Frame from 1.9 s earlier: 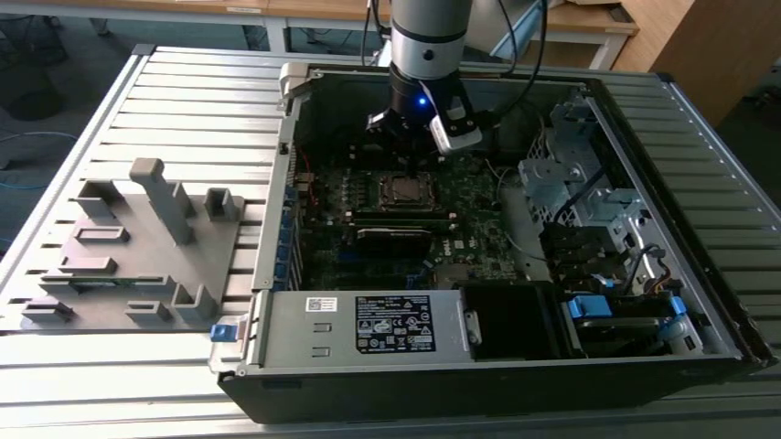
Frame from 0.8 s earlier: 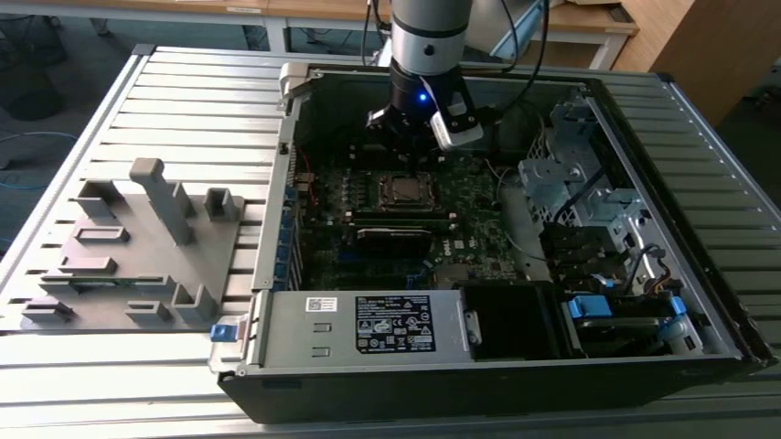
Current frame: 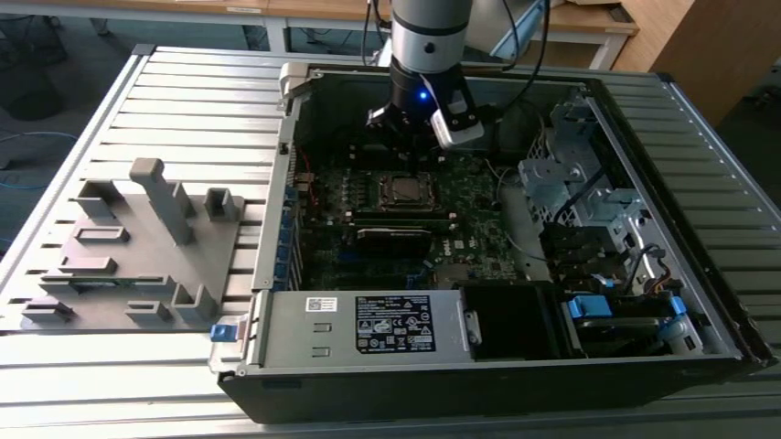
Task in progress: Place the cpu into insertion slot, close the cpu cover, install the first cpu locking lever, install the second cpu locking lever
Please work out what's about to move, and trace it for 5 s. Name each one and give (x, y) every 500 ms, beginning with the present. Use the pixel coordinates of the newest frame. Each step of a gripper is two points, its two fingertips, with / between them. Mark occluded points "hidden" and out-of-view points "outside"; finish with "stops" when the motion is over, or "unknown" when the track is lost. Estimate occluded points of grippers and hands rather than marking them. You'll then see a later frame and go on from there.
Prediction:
gripper: (414, 170)/(414, 170) (414, 169)/(414, 169) (414, 169)/(414, 169) (414, 170)/(414, 170) (414, 172)/(414, 172) (415, 175)/(415, 175) (415, 179)/(415, 179) (416, 183)/(416, 183) stops

